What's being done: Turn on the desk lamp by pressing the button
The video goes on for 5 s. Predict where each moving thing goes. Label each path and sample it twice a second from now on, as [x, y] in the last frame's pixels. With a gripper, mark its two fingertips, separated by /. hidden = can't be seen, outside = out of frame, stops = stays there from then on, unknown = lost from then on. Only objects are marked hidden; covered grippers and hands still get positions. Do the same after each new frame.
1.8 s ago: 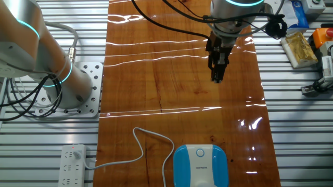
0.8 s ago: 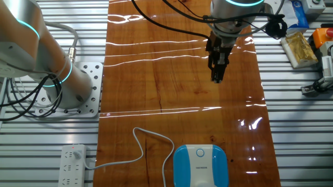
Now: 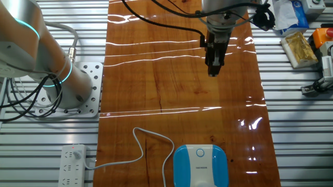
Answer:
gripper: [211, 60]/[211, 76] [212, 67]/[212, 71] [212, 71]/[212, 71] [209, 91]/[209, 91] [211, 107]/[211, 107] [212, 115]/[212, 115] [212, 119]/[212, 119] stops

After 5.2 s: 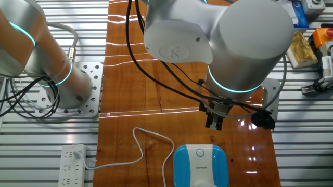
gripper: [212, 119]/[212, 119] [212, 118]/[212, 118] [212, 119]/[212, 119] [210, 122]/[210, 122] [207, 121]/[206, 130] [209, 119]/[206, 139] [208, 118]/[204, 148] [208, 121]/[204, 150] [208, 122]/[205, 151] stops

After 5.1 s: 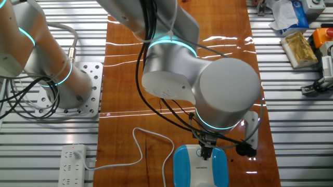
gripper: [208, 124]/[205, 153] [207, 122]/[204, 151] [202, 124]/[199, 153] stops

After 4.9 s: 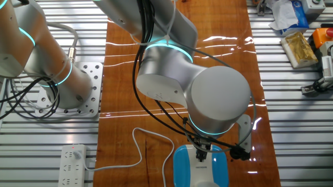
gripper: [202, 126]/[200, 154] [202, 125]/[200, 154] [202, 125]/[201, 154] [202, 124]/[200, 153] [202, 124]/[201, 153] [202, 124]/[201, 153] [202, 124]/[201, 152] [202, 123]/[201, 152] [202, 122]/[201, 151] [205, 114]/[203, 143] [212, 97]/[210, 125]

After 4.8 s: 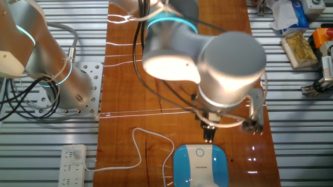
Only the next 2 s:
gripper: [209, 106]/[208, 134] [211, 90]/[210, 118] [210, 92]/[210, 116] [209, 95]/[210, 114] [209, 102]/[210, 109]

